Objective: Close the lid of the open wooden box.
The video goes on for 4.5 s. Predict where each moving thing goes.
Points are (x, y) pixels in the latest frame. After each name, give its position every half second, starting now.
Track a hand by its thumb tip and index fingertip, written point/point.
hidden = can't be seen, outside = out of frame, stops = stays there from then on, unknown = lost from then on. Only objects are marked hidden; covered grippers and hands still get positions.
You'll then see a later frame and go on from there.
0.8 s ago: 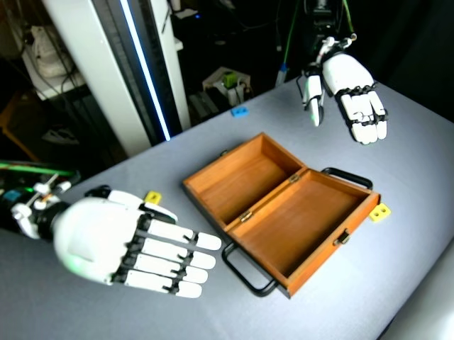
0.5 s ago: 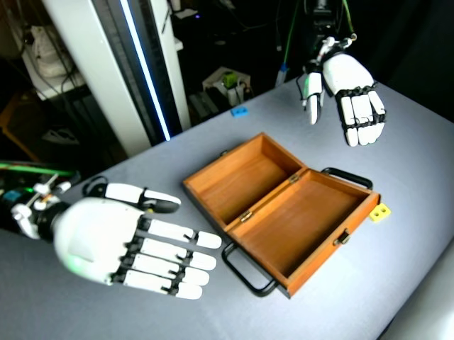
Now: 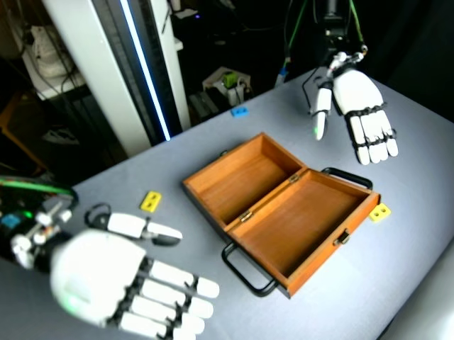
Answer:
wooden box with hinged lid: (281, 213) (281, 213) (281, 213) (275, 206) (267, 184) (259, 167) (256, 169) (254, 171) stops
left robot hand: (180, 237)/(216, 290) (198, 251)/(235, 298) (207, 252)/(243, 298) (211, 245)/(248, 285) (205, 214)/(250, 251) (199, 189)/(250, 221) (192, 184)/(242, 210) (185, 180)/(234, 199) (176, 163)/(225, 176) (169, 135)/(215, 144)
right robot hand: (319, 137)/(365, 163) (319, 157)/(364, 186) (313, 164)/(360, 188) (308, 156)/(358, 181) (304, 137)/(353, 165) (300, 122)/(349, 151) (299, 121)/(346, 147) (298, 119)/(343, 143) (303, 104)/(354, 119) (314, 76)/(379, 76)

